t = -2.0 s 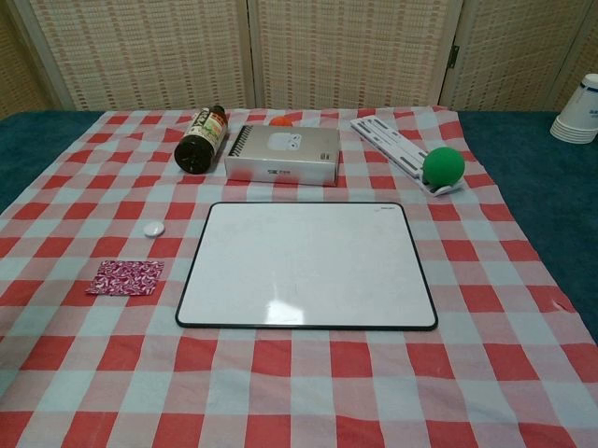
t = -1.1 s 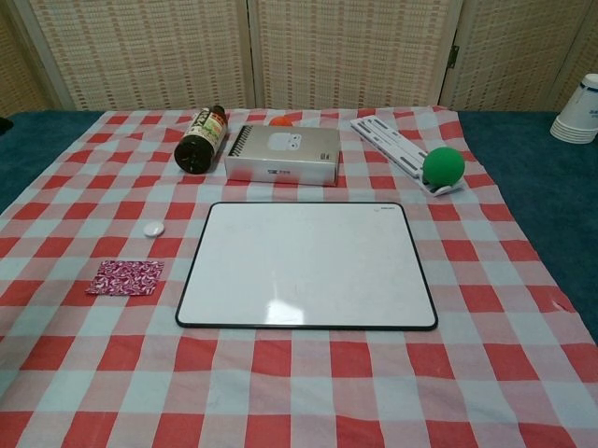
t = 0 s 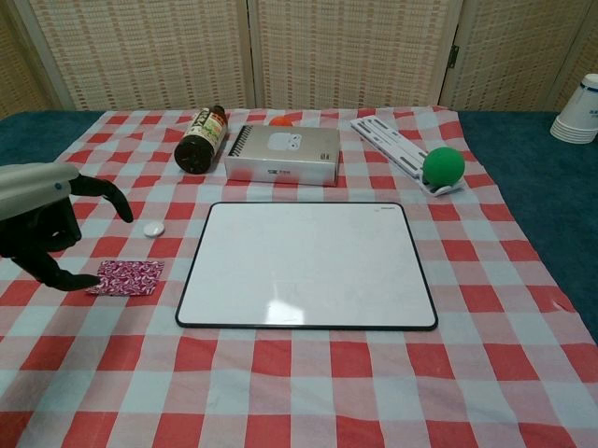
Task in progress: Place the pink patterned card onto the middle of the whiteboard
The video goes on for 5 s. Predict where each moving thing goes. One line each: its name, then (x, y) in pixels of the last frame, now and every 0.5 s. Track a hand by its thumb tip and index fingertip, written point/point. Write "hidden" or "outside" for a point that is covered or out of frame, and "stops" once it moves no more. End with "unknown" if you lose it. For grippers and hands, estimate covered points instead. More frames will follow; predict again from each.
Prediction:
pink patterned card: (126, 278) (126, 278) (126, 278) (126, 278) (126, 278) (126, 278) (125, 279) (130, 269) (187, 229) (253, 226) (284, 241)
robot hand: (99, 280)/(130, 221) (125, 279)/(142, 231) (121, 293)/(140, 247) (117, 296)/(136, 252) (115, 299)/(134, 257) (115, 299)/(132, 261) (115, 298)/(131, 261) (118, 287)/(135, 250) (174, 248)/(189, 211) (245, 245)/(253, 208) (278, 259)/(282, 225)

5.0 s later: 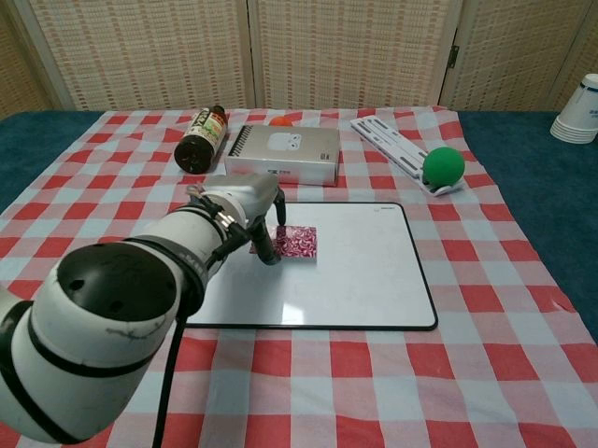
pink patterned card: (284, 241) (296, 250) stops
white round magnet: (154, 229) (154, 229) hidden (154, 229) (154, 229) (154, 229) (154, 229) (164, 223) (199, 214) (298, 227) (305, 238)
robot hand: (278, 259)/(282, 225) (287, 263)/(294, 221) (234, 228)/(239, 189) (164, 235)/(172, 204) (156, 238)/(163, 215) (156, 236)/(161, 216) (153, 239)/(157, 221) (163, 233)/(166, 215) (197, 223)/(201, 204) (296, 237)/(299, 217) (302, 249)/(306, 229)

